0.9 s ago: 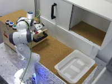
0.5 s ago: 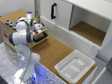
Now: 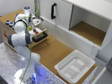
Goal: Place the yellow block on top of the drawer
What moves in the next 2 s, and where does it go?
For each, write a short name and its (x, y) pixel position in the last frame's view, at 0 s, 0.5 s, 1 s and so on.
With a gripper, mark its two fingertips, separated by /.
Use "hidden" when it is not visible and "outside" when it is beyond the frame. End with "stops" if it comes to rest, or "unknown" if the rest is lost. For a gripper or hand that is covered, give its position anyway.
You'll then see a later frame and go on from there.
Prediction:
yellow block: (30, 28) (27, 22) hidden hidden hidden
gripper: (31, 26)/(30, 27) (27, 20)/(25, 21) (25, 19)/(23, 20) (26, 17)/(21, 19) (29, 16)/(24, 19)

